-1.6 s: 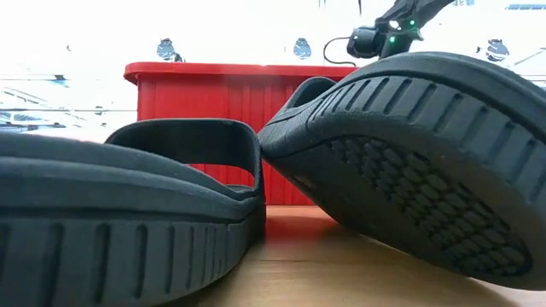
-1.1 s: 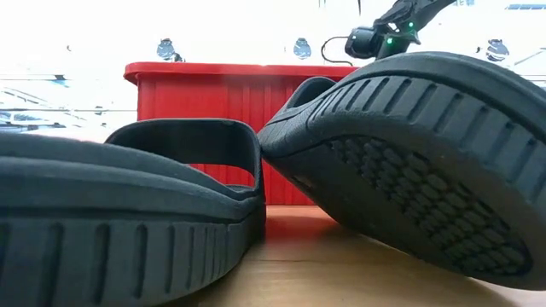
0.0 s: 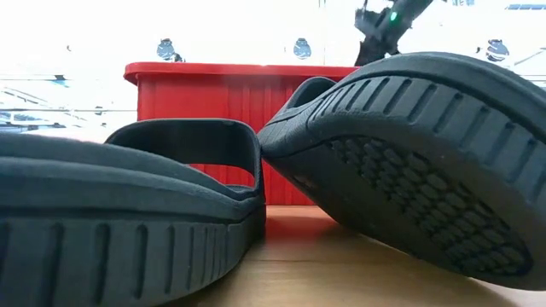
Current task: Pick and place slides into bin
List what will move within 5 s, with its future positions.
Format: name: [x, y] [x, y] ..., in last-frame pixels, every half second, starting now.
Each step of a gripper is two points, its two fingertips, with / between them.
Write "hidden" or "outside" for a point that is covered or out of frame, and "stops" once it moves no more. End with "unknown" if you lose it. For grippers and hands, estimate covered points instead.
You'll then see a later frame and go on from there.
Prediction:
black slide sandal: [124, 211] [124, 211] [124, 211] [124, 211] [124, 211] [124, 211] [124, 211] [125, 212] [131, 214] [147, 210] [143, 212]
pink slide sandal: [61, 169] [61, 169] [61, 169] [61, 169] [61, 169] [61, 169] [61, 169] [61, 168] [63, 165] [62, 111] hidden
robot's left gripper: outside [165, 38]/[168, 31] [97, 47]/[90, 25] [58, 108]/[34, 83] [71, 147]/[51, 123] [73, 171]/[58, 149] [62, 181]/[46, 158] [41, 188]/[19, 162] [40, 167]/[39, 165] [62, 81]/[62, 81] [32, 0]/[32, 0]
robot's right gripper: [353, 82]/[354, 82] [354, 33]/[354, 33] [353, 25]/[353, 25] [353, 25]/[353, 25] [351, 14]/[351, 14] stops

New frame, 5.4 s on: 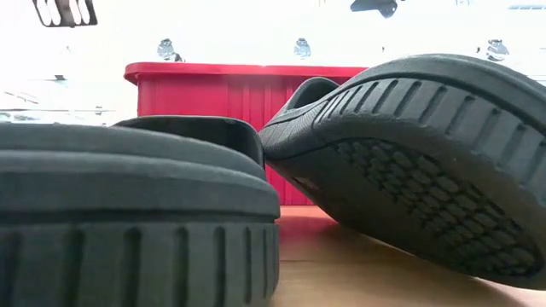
pink slide sandal: hidden hidden [236, 12] [221, 26] [210, 71] hidden hidden hidden hidden hidden hidden
robot's left gripper: outside outside outside outside [196, 64]/[196, 64] [194, 97]/[194, 97] [200, 106]/[199, 106] [205, 117]/[205, 117] [206, 117]/[204, 118] stops

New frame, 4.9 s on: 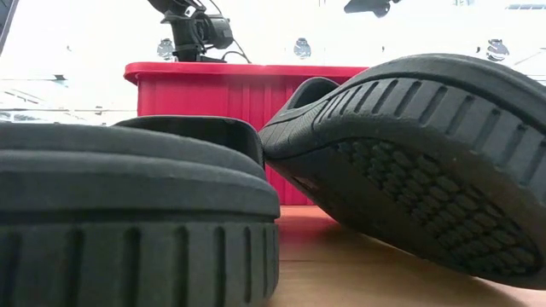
robot's left gripper: [204, 117]/[200, 118] [202, 91]/[200, 93] [187, 37]/[187, 37] [178, 17]/[178, 15] stops
robot's right gripper: [345, 14]/[345, 14] [355, 12]/[355, 12] outside [529, 17]/[529, 17] [518, 45]/[513, 47] [489, 87]/[445, 92] [462, 137]/[419, 133] [459, 166]/[418, 154] [410, 154]/[394, 145] [380, 150]/[380, 150] [360, 94]/[360, 94]

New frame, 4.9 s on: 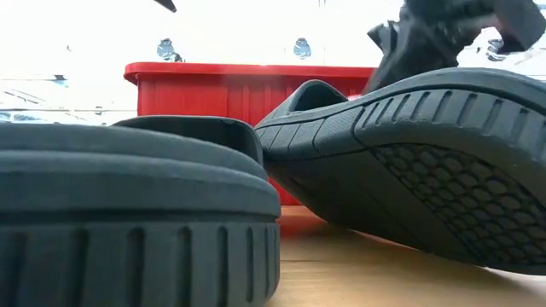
pink slide sandal: [411, 139] [401, 56] [343, 28] [296, 11] [277, 44] [266, 78] hidden hidden hidden hidden hidden
robot's right gripper: [366, 111]/[366, 111] [342, 39]/[342, 39] outside outside [283, 18]/[283, 18] [271, 61]/[271, 61] [262, 105]/[262, 105] [261, 132]/[261, 132] [260, 131]/[260, 131] [256, 133]/[256, 133] [256, 134]/[257, 132]

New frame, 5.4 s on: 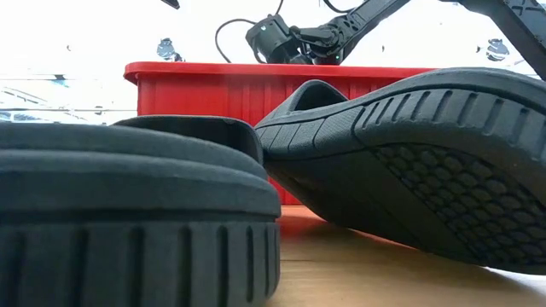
robot's left gripper: [181, 12]/[180, 10] [181, 12]/[180, 10] [181, 12]/[180, 10] [181, 12]/[180, 10] [181, 12]/[180, 10] [181, 12]/[180, 10] [181, 10]/[180, 6] [183, 1]/outside outside outside outside
robot's right gripper: [254, 137]/[257, 129] [244, 153]/[249, 144] [239, 161]/[244, 156] [238, 130]/[242, 127] [248, 101]/[254, 97] [265, 106]/[270, 102] outside outside outside [403, 13]/[368, 30] [396, 46]/[363, 56]

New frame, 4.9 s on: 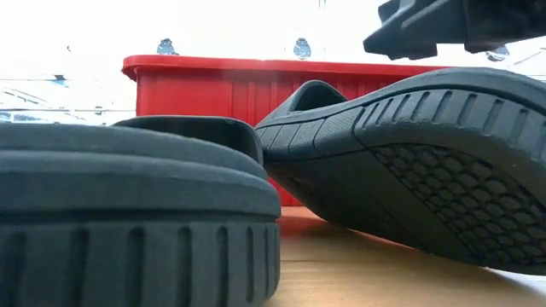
black slide sandal: [415, 166] [416, 164] [413, 154] [395, 133] [376, 67] hidden [346, 2] hidden hidden hidden hidden
robot's right gripper: [398, 33]/[365, 45] [363, 99]/[339, 92] [337, 134]/[324, 119] [317, 129]/[316, 128] [320, 35]/[320, 35] outside outside [356, 63]/[356, 63] [374, 117]/[374, 117] [379, 134]/[379, 134] [379, 134]/[379, 133]

